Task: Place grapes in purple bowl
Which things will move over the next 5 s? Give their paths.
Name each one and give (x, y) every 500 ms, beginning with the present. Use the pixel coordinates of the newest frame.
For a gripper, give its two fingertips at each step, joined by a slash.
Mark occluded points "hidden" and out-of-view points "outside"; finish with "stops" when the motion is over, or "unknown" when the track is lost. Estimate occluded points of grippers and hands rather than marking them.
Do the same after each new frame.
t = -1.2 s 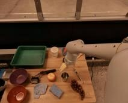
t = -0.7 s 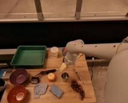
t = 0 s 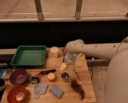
bunch of dark red grapes: (78, 89) (78, 89) (78, 89) (78, 89) (78, 89) (78, 89) (78, 89) (78, 89) (78, 88) (78, 82) (74, 69)
robot's right gripper: (61, 72)/(72, 66) (61, 72)/(72, 66) (63, 71)/(73, 66) (75, 73)/(86, 70) (83, 80)/(94, 77) (77, 82)/(88, 80) (68, 85)/(78, 81) (69, 88)/(77, 85) (74, 85)/(76, 85) (76, 77)/(76, 76) (75, 66)/(76, 65)

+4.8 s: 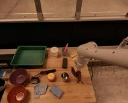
bunch of dark red grapes: (77, 74) (69, 64) (57, 58) (57, 58) (54, 58) (44, 56) (30, 62) (16, 70) (14, 72) (15, 73) (15, 73)
robot's right gripper: (76, 70)/(77, 69) (68, 60)/(69, 60) (54, 55)/(55, 54) (55, 54)/(56, 54) (54, 54)/(55, 53) (42, 52)/(42, 52) (26, 57)/(27, 56) (14, 67)/(14, 66) (10, 71)/(10, 70) (10, 74)/(11, 68) (9, 77)/(12, 64)

